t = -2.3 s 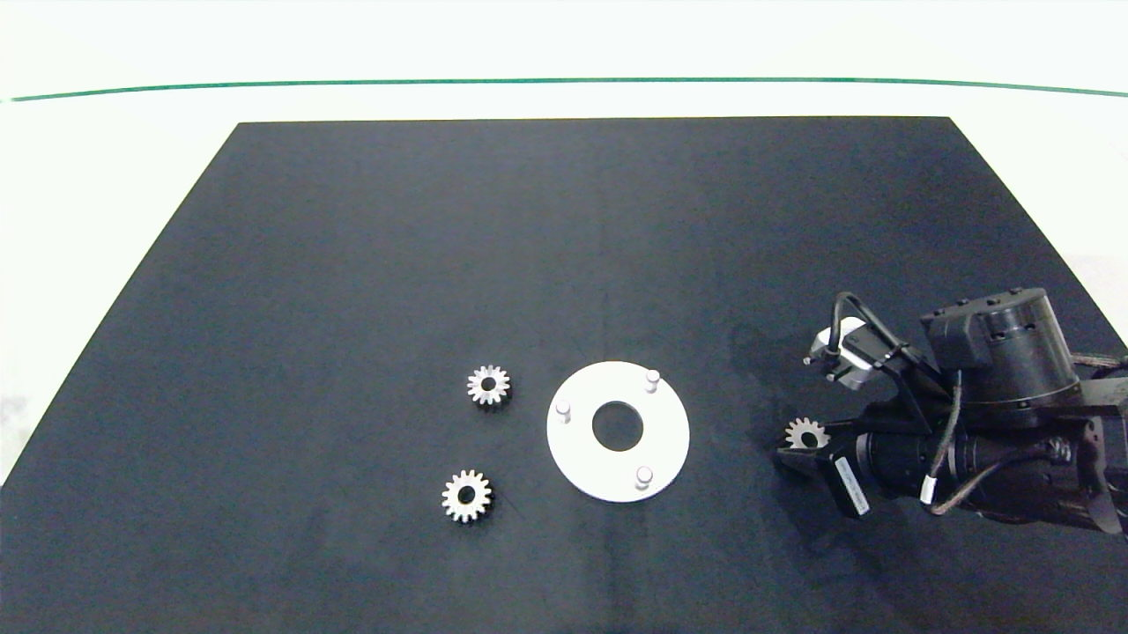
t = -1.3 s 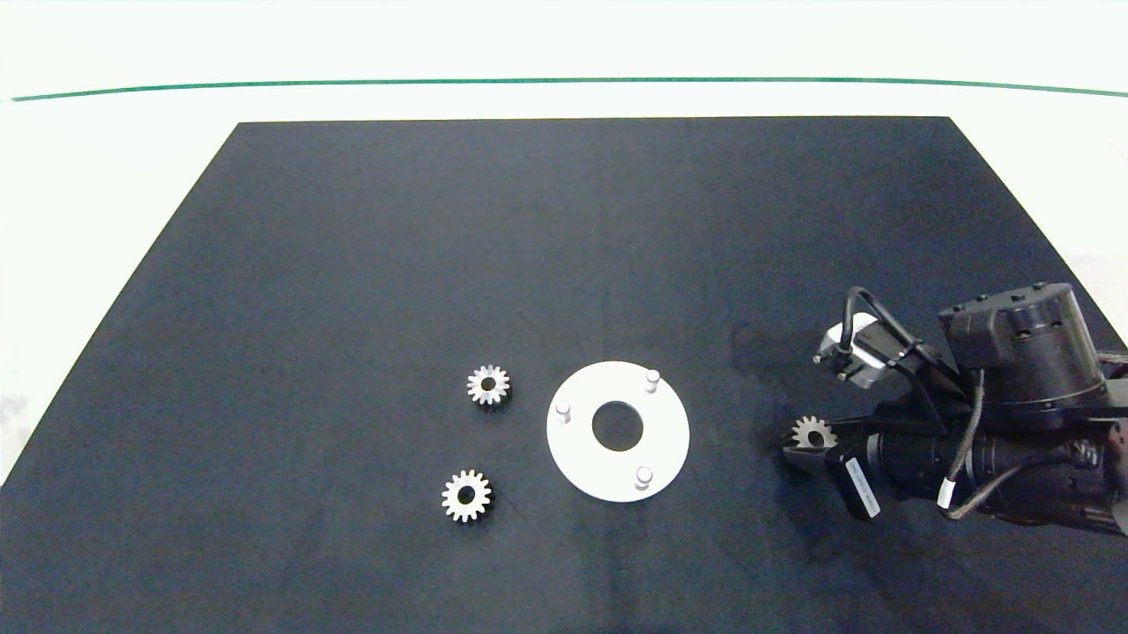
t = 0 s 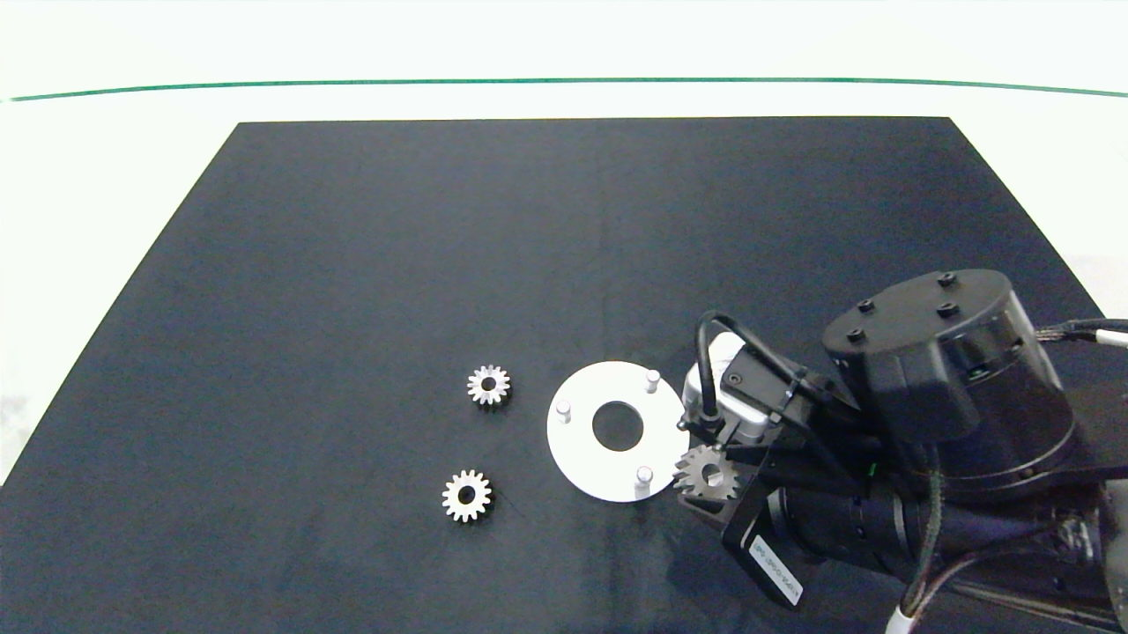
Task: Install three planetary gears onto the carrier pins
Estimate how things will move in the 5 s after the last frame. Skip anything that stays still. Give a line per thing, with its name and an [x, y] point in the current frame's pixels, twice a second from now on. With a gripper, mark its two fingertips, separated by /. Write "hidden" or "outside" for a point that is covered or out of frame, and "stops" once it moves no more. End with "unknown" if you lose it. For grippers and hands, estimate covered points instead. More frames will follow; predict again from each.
small silver gear: [707, 475] [670, 480] [647, 472] [648, 468] [645, 471] stops
robot's left gripper: outside outside outside outside outside outside outside outside outside [108, 544]/[225, 622] [169, 473]/[273, 548]
robot's right gripper: [698, 477]/[708, 463] [663, 481]/[672, 466] [642, 473]/[651, 460] [644, 466]/[653, 453] [642, 470]/[651, 457] [608, 515]/[672, 426] [609, 512]/[673, 424] [676, 480]/[755, 383] [1006, 473]/[1126, 389] outside outside

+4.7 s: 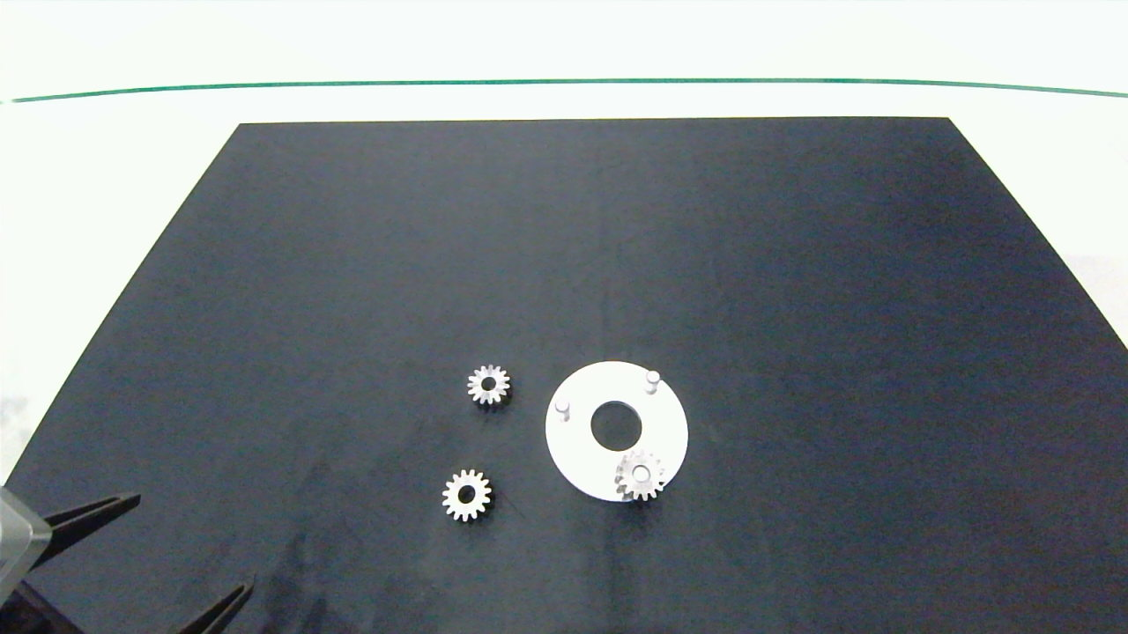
robot's left gripper: [142, 506]/[251, 585] [204, 465]/[301, 535] [278, 451]/[364, 520] [321, 476]/[401, 557] [373, 476]/[452, 565] [415, 470]/[493, 555] [436, 474]/[505, 547] [444, 481]/[500, 541] [452, 488]/[497, 535] [463, 492]/[496, 526] [469, 498]/[489, 520]

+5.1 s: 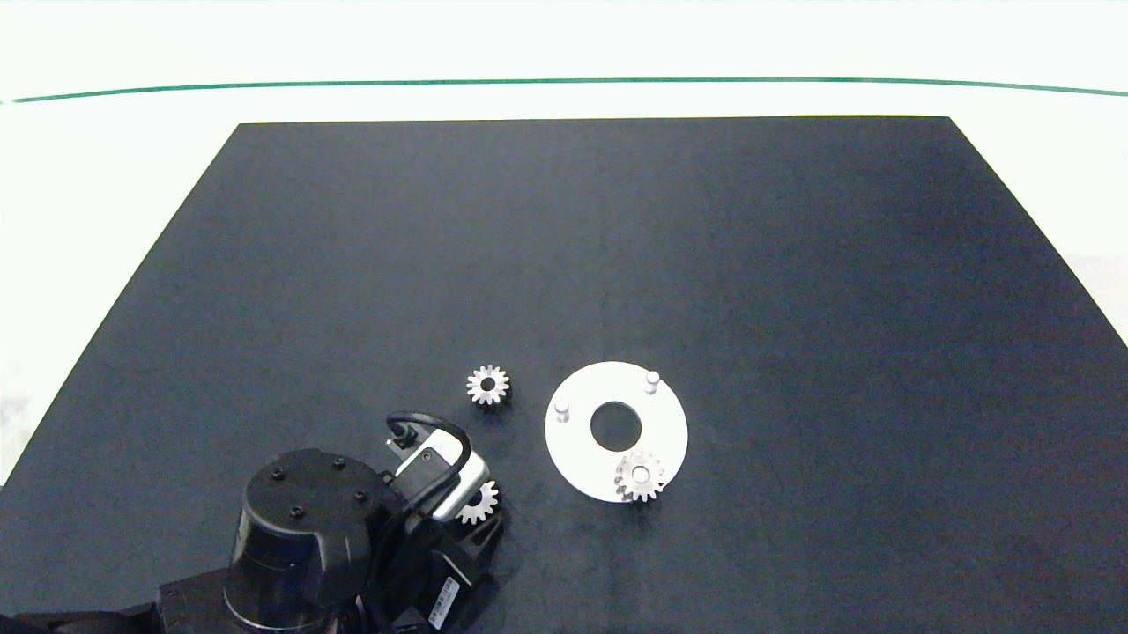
small silver gear: [476, 500] [476, 499] [491, 476] [514, 442] [538, 409] [554, 411] stops
robot's left gripper: [470, 498]/[489, 518] [476, 501]/[485, 510] [483, 498]/[488, 503] [510, 480]/[514, 485] [539, 415]/[544, 420] [557, 416]/[562, 421] [566, 413]/[571, 418] [566, 411]/[570, 416] [565, 406]/[570, 410] [558, 408]/[562, 412] [543, 391]/[581, 430]

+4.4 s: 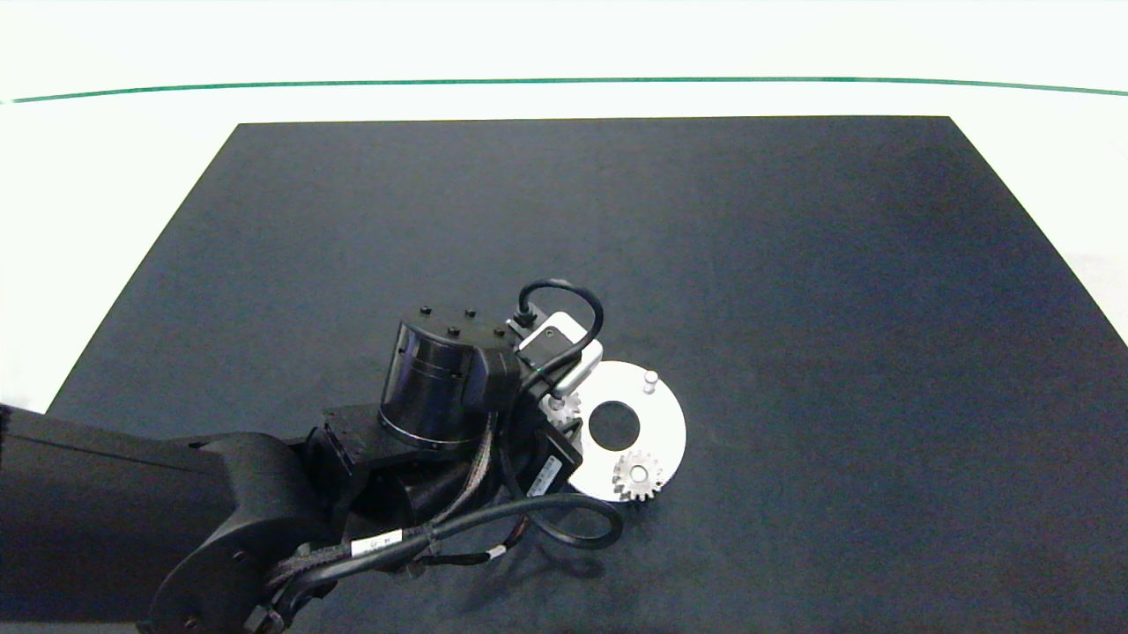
robot's left gripper: [559, 407]/[563, 412] [558, 408]/[563, 413] [527, 372]/[599, 447] [514, 371]/[586, 448] [455, 342]/[529, 415] [456, 347]/[527, 417] [455, 358]/[522, 424] [457, 362]/[516, 421] [458, 363]/[507, 411] [464, 368]/[502, 406] [470, 375]/[498, 403]

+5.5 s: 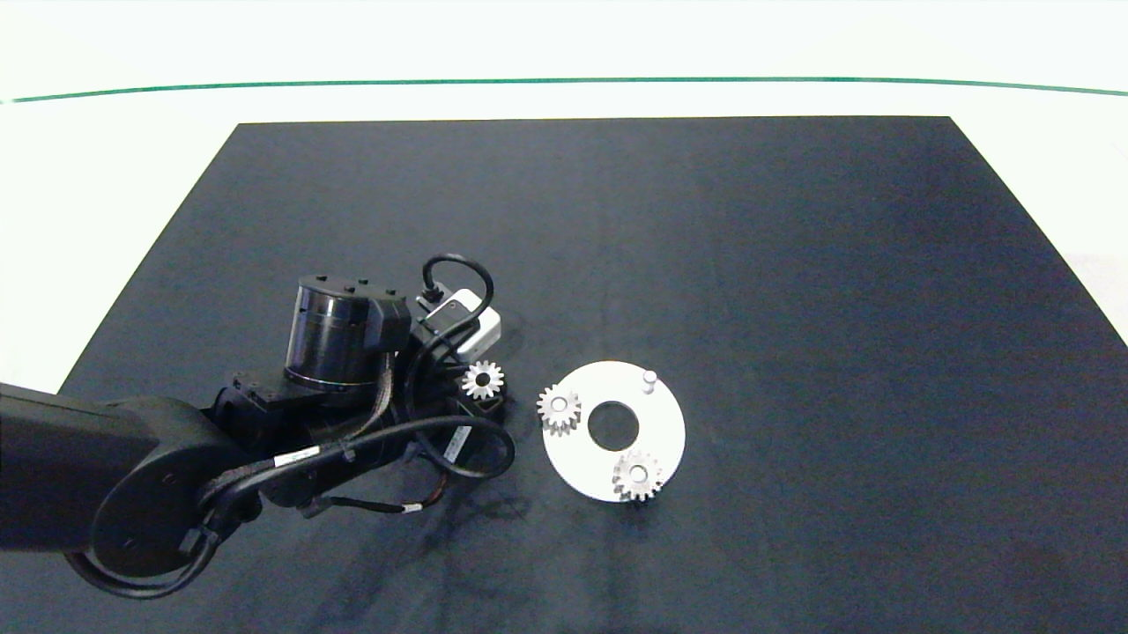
small silver gear: [483, 380] [483, 380] [481, 379] [514, 352] [577, 346] [634, 358] [653, 366] [656, 369] [656, 369] [653, 371] [652, 377]
robot's left gripper: [475, 381]/[493, 398] [480, 385]/[488, 393] [482, 385]/[484, 387] [496, 353]/[499, 356] [577, 353]/[580, 355] [640, 365]/[643, 368] [653, 369]/[656, 372] stops

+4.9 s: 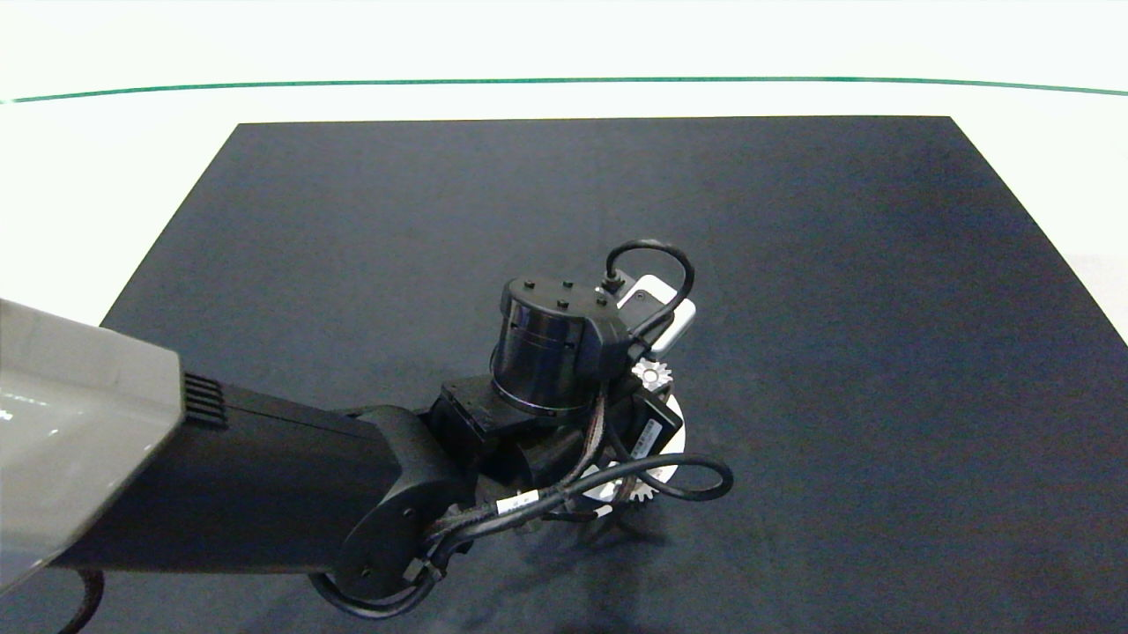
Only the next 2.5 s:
robot's left gripper: [653, 376]/[656, 379] [644, 367]/[647, 370] [579, 333]/[661, 402] [520, 323]/[607, 392] [210, 290]/[330, 341] outside

